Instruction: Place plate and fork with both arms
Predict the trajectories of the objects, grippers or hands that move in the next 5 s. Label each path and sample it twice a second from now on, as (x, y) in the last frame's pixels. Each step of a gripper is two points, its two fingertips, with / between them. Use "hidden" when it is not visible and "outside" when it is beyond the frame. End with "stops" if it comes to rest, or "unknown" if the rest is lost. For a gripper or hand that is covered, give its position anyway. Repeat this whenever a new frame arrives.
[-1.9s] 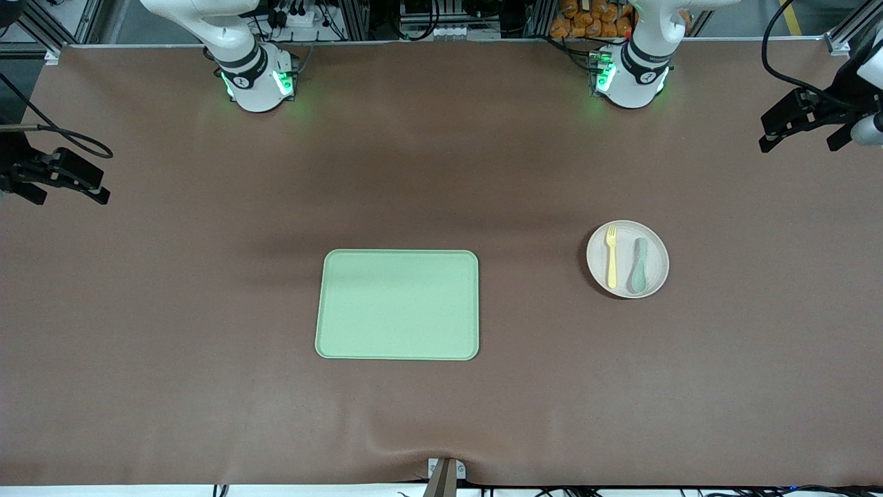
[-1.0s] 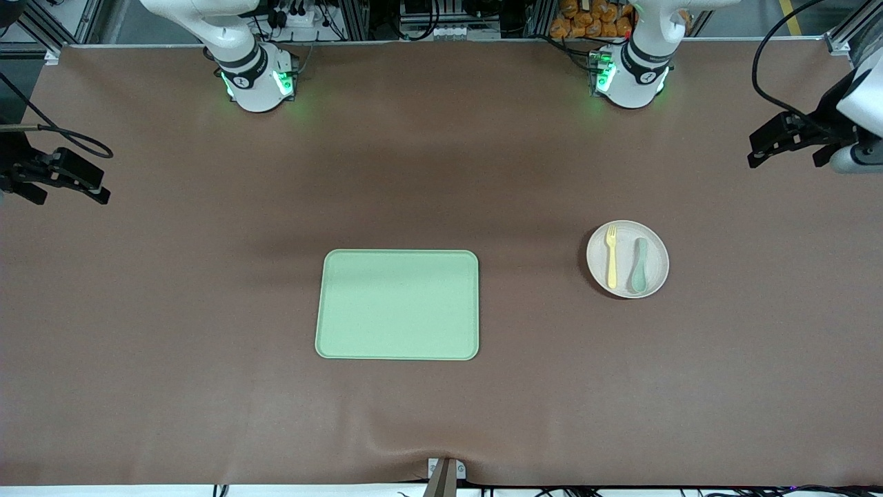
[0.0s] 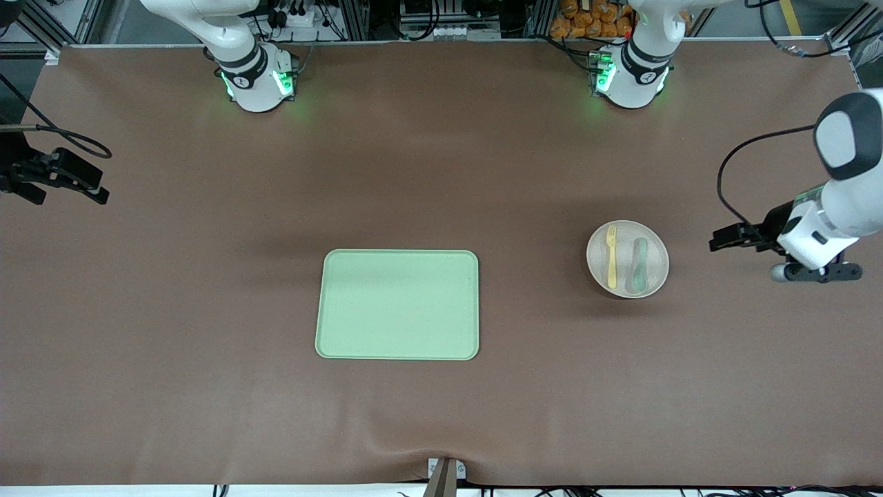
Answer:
round beige plate: (628, 260) (628, 260) (628, 260) (628, 260) (628, 257) (620, 268) (584, 285) (516, 298) (445, 305) (432, 307) (422, 308)
yellow fork: (611, 258) (611, 258) (611, 258) (611, 258) (613, 255) (606, 265) (571, 282) (502, 296) (432, 305) (420, 307) (411, 308)
pale green spoon: (640, 265) (640, 265) (640, 265) (640, 265) (641, 265) (635, 276) (600, 292) (532, 303) (461, 308) (448, 309) (439, 311)
robot's left gripper: (711, 248)/(753, 248) (684, 262)/(714, 267) (669, 265)/(691, 270) (660, 265)/(675, 269) (659, 265)/(667, 268) (658, 277)/(660, 278) (634, 293)/(636, 293) (553, 300)/(555, 300) (481, 301)/(483, 301) (461, 303)/(462, 303) (447, 308)/(469, 307)
robot's right gripper: (45, 199)/(104, 199) (45, 199)/(104, 199) (45, 199)/(104, 199) (45, 199)/(104, 199) (45, 199)/(104, 199) (45, 199)/(104, 199) (45, 199)/(104, 199) (45, 199)/(104, 199) (45, 199)/(104, 199) (49, 201)/(107, 201) (61, 208)/(118, 207)

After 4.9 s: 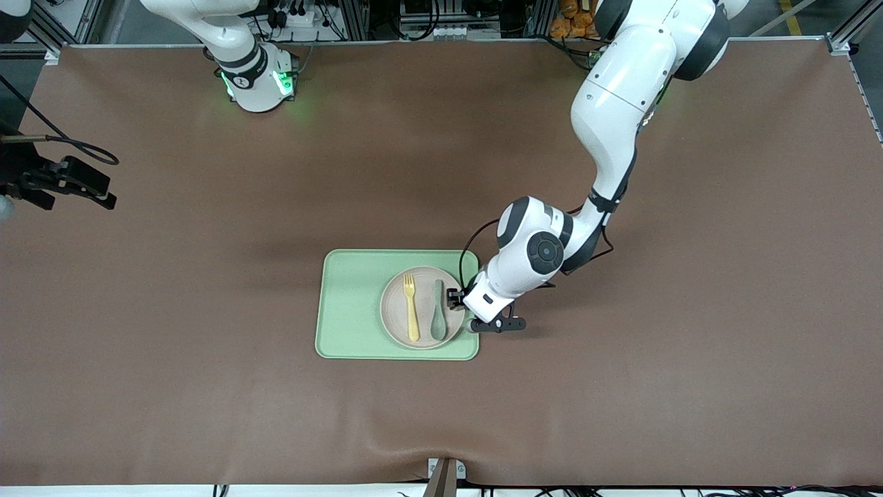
robot's left gripper: (451, 305)/(466, 305) (461, 317)/(498, 316) (589, 295)/(637, 291) (700, 232)/(754, 223) (739, 195)/(795, 191) (740, 185)/(796, 181) stops
robot's right gripper: (54, 204)/(111, 204) (113, 233)/(166, 229) (197, 266)/(245, 258) (297, 290)/(341, 286) (349, 313)/(390, 310) (362, 322)/(397, 318) (389, 314)/(414, 310) (393, 310)/(414, 307) (401, 308)/(418, 305) stops

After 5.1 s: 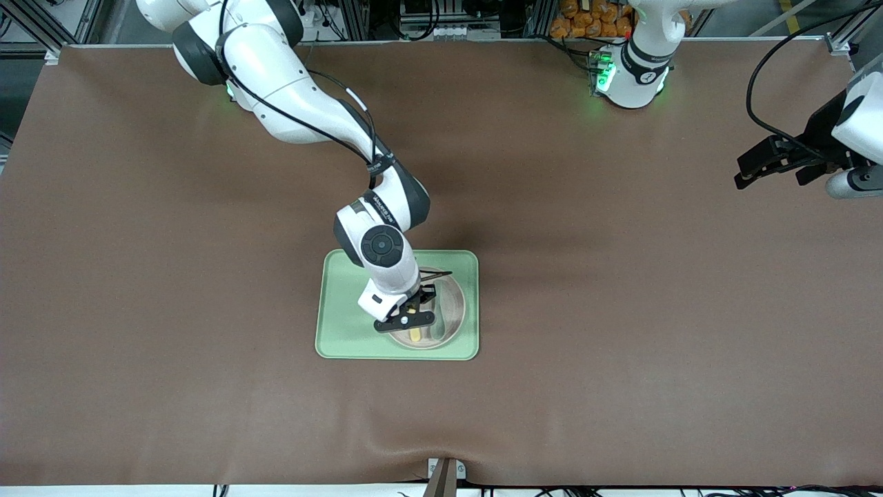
yellow fork: (411, 308) (393, 313) (375, 319) (357, 324) (354, 319) (351, 314) stops
robot's left gripper: (740, 184)/(796, 180) (740, 183)/(796, 179) (740, 183)/(795, 179) (740, 183)/(795, 179) (740, 183)/(795, 179) (739, 183)/(795, 178) (739, 182)/(795, 178) (734, 180)/(790, 176) (726, 175)/(782, 172) (727, 162)/(784, 159) (728, 156)/(785, 152)
robot's right gripper: (407, 307)/(413, 306) (406, 305)/(412, 304) (389, 317)/(396, 317) (353, 322)/(359, 322) (342, 313)/(348, 313) (337, 308)/(353, 308) (299, 308)/(340, 310) (228, 296)/(275, 298) (119, 276)/(170, 273) (58, 222)/(114, 220) (38, 203)/(98, 201)

